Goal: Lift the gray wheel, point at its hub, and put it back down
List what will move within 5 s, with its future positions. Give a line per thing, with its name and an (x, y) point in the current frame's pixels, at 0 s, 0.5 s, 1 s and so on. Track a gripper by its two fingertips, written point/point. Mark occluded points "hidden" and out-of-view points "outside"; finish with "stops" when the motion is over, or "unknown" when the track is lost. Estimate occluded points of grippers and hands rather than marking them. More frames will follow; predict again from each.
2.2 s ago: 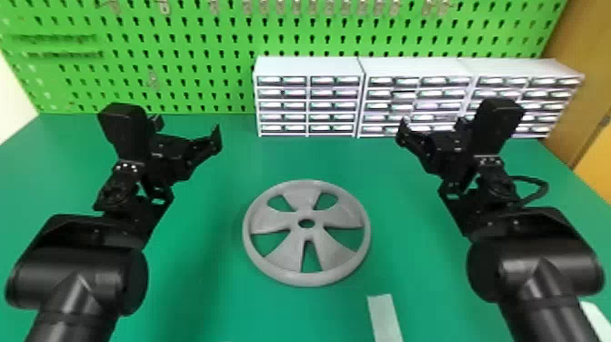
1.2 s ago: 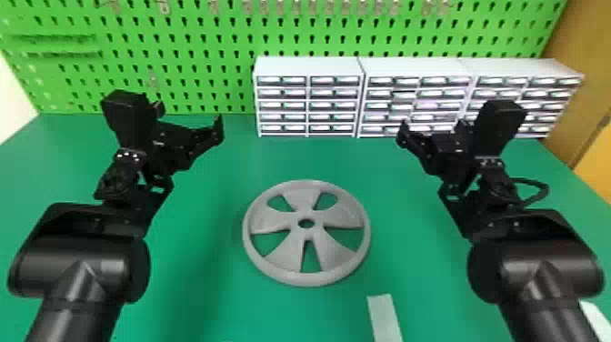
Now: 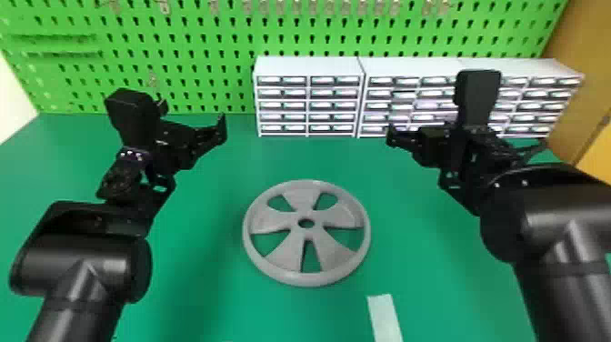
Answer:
gray five-spoke wheel: (306, 230) (306, 230) (306, 230) (306, 230) (306, 230) (306, 230) (307, 230) (307, 230) (312, 231) (317, 230) (323, 204)
robot's left gripper: (172, 102)/(225, 115) (175, 102)/(227, 116) (176, 104)/(228, 118) (177, 106)/(229, 120) (178, 106)/(229, 121) (181, 108)/(231, 123) (182, 108)/(232, 124) (182, 108)/(233, 124) (184, 108)/(234, 125) stops
robot's right gripper: (391, 126)/(443, 123) (386, 136)/(437, 129) (370, 159)/(415, 152) (350, 185)/(393, 176) (347, 207)/(387, 196) (352, 216)/(392, 206) (353, 220)/(393, 209) (356, 220)/(391, 210) (367, 221)/(379, 218) (367, 215)/(372, 214) (371, 193)/(377, 192)

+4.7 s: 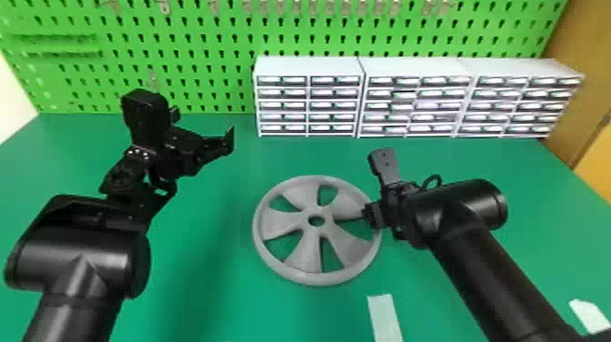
gray five-spoke wheel: (316, 228) (329, 183) (338, 136) (346, 86) (341, 72) (340, 66) (337, 65) (330, 64) (315, 69) (298, 74) (289, 76)
robot's left gripper: (185, 111)/(234, 128) (185, 113)/(235, 130) (187, 116)/(236, 134) (190, 123)/(238, 141) (198, 137)/(244, 155) (214, 134)/(254, 150) (251, 129)/(261, 133) (265, 128)/(266, 129) (292, 113)/(293, 113) (319, 96)/(320, 97) (303, 94)/(304, 94)
robot's right gripper: (367, 211)/(372, 210) (381, 168)/(386, 167) (398, 117)/(404, 116) (411, 73)/(418, 72) (411, 53)/(419, 52) (412, 48)/(420, 47) (409, 43)/(416, 42) (402, 41)/(410, 40) (384, 46)/(392, 44) (364, 52)/(372, 50) (355, 52)/(363, 50)

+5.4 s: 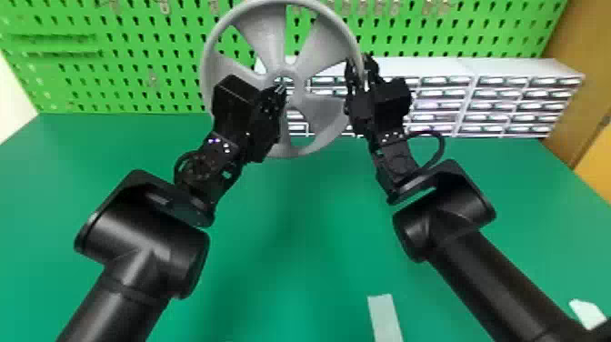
gray five-spoke wheel: (283, 77) (280, 78) (277, 80) (277, 80) (279, 80) (281, 79) (305, 80) (309, 115) (310, 159) (310, 199) (308, 217)
robot's left gripper: (286, 89)/(286, 89) (282, 92)/(283, 93) (282, 89)/(283, 89) (283, 89)/(283, 89) (284, 89)/(284, 89) (289, 95)/(290, 95) (261, 86)/(262, 87) (204, 78)/(204, 78) (168, 72)/(169, 72) stops
robot's right gripper: (353, 53)/(361, 51) (350, 53)/(358, 51) (349, 56)/(356, 54) (349, 56)/(357, 54) (349, 57)/(357, 54) (352, 55)/(359, 53) (373, 61)/(380, 60) (370, 96)/(377, 95) (359, 145)/(365, 143) (360, 177)/(366, 176) (354, 204)/(359, 203)

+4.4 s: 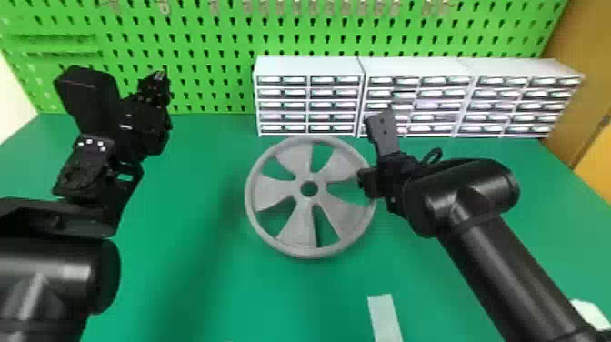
gray five-spoke wheel: (310, 195) (309, 213) (307, 231) (306, 236) stops
robot's left gripper: (167, 74)/(168, 74) (170, 75)/(170, 75) (171, 78)/(172, 79) (173, 79)/(174, 80) (175, 80)/(176, 80) (176, 81)/(177, 81) (184, 87)/(184, 88) (204, 111)/(205, 111) (183, 105)/(207, 110) (184, 94)/(219, 101) (174, 81)/(231, 92)
robot's right gripper: (362, 170)/(367, 169) (353, 199)/(359, 198) (355, 213)/(360, 211) (357, 216)/(362, 215) (357, 215)/(362, 214) (348, 215)/(367, 210) (354, 205)/(379, 201) (383, 167)/(412, 168) (395, 132)/(427, 134) (393, 112)/(433, 113) (385, 107)/(437, 108)

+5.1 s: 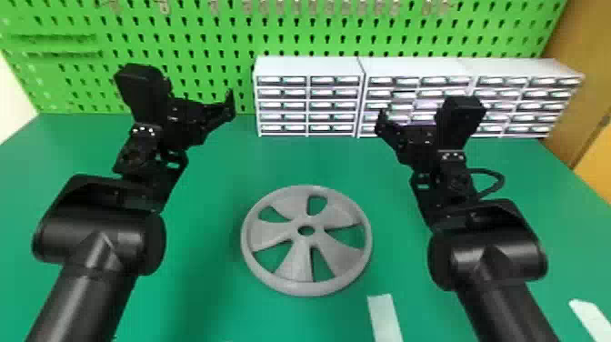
robot's left gripper: (175, 79)/(233, 90) (177, 79)/(234, 90) (157, 87)/(215, 98) (160, 93)/(217, 105) (152, 51)/(213, 63) outside outside outside outside outside outside
robot's right gripper: (385, 107)/(437, 107) (391, 110)/(444, 110) (398, 106)/(452, 107) (398, 104)/(451, 106) (405, 74)/(462, 75) outside outside outside outside outside outside

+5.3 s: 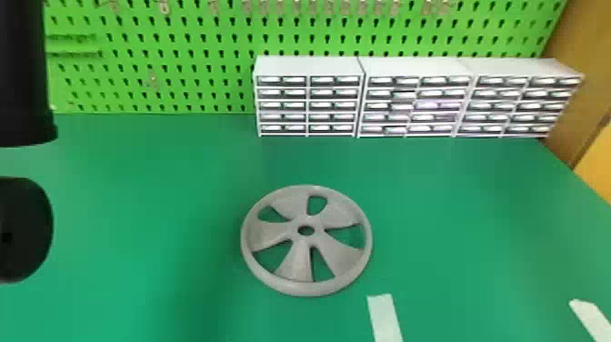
robot's left gripper: outside outside outside outside outside outside outside outside (150, 29)/(222, 44) (162, 62)/(227, 77) (165, 89)/(223, 100)
robot's right gripper: outside outside outside outside outside outside outside (422, 5)/(493, 4) (404, 58)/(466, 59) (399, 93)/(458, 93) (392, 108)/(450, 106)

